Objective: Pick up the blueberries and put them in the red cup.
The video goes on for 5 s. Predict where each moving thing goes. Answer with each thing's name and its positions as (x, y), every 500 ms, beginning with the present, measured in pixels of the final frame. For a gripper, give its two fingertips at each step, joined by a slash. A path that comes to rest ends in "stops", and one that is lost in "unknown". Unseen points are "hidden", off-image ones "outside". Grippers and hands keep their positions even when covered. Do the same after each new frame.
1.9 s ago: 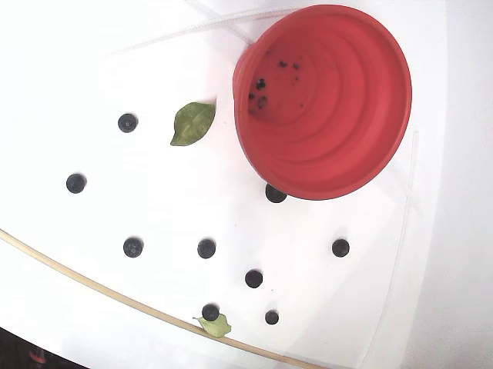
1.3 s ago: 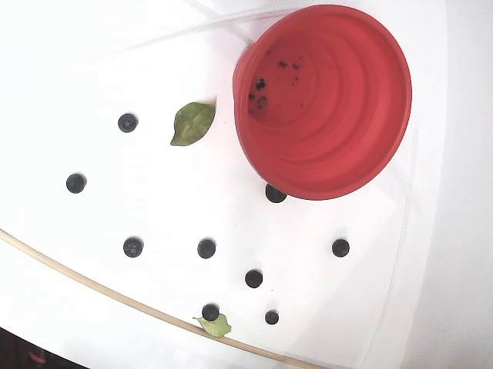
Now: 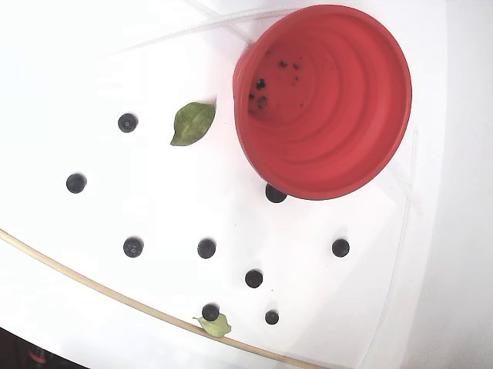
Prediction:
black gripper with pink fingertips: outside outside outside outside outside outside (434, 364)/(438, 367) (415, 345)/(419, 364) (401, 334)/(404, 354) (391, 321)/(395, 341) (376, 307)/(383, 329)

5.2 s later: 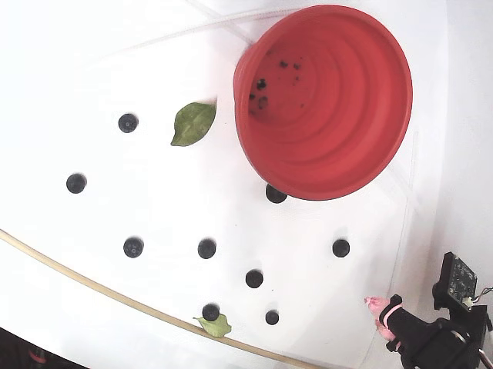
black gripper with pink fingertips: (369, 302)/(377, 324) (355, 292)/(366, 314) (349, 278)/(361, 302) (347, 261)/(361, 288) (340, 249)/(356, 277) (335, 245)/(353, 272) (337, 241)/(354, 267) (331, 240)/(348, 263) (327, 240)/(344, 259) (328, 240)/(343, 255) (328, 241)/(341, 252)

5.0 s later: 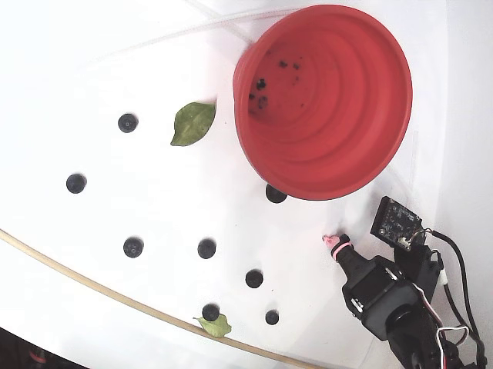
dark blueberry: hidden hidden hidden hidden hidden hidden (413, 188) (403, 176) (350, 129) (255, 75) (253, 72)
black gripper with pink fingertips: (328, 241)/(341, 252) (342, 237)/(355, 248) (356, 233)/(369, 244) (374, 226)/(386, 237) (391, 216)/(405, 226) (399, 202)/(417, 211) (394, 186)/(419, 198) (381, 173)/(410, 184) (384, 155)/(416, 170) (373, 155)/(408, 170) (378, 184)/(411, 195)

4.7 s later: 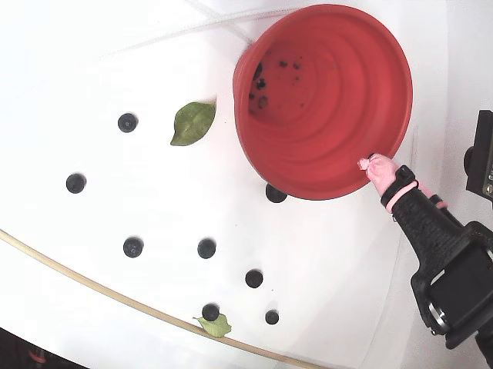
black gripper with pink fingertips: (368, 162)/(404, 175) (384, 199)/(416, 208) (379, 245)/(408, 247) (373, 273)/(403, 274) (341, 307)/(372, 304) (319, 312)/(350, 309) (305, 306)/(337, 304) (303, 290)/(336, 288) (287, 292)/(320, 291) (269, 302)/(301, 301) (251, 304)/(283, 303)

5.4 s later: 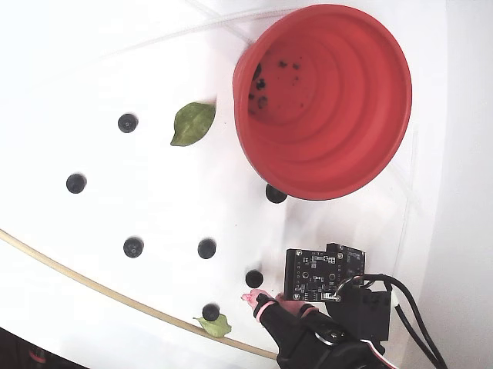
dark blueberry: (254, 278) (254, 278) (254, 278) (254, 278) (254, 278) (253, 279) (252, 279) (263, 276) (283, 271) (304, 265) (328, 248)
black gripper with pink fingertips: (246, 297)/(279, 298) (245, 288)/(278, 289) (249, 278)/(280, 282) (244, 279)/(275, 283) (238, 280)/(268, 284) (236, 280)/(265, 284) (234, 280)/(262, 284) (245, 277)/(272, 281) (266, 271)/(292, 275) (287, 264)/(312, 268) (311, 247)/(338, 251)

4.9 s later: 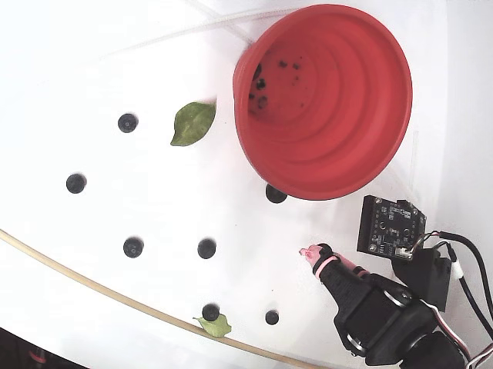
dark blueberry: (323, 253) (350, 229) (369, 218) (382, 193) (329, 130) (283, 107) (283, 114) stops
black gripper with pink fingertips: (306, 252)/(332, 255) (333, 228)/(360, 232) (351, 218)/(379, 221) (362, 192)/(395, 198) (381, 161)/(414, 172) (367, 178)/(404, 186) (360, 219)/(393, 222) (319, 255)/(355, 254) (293, 270)/(329, 270) (293, 266)/(327, 268) (280, 261)/(316, 265)

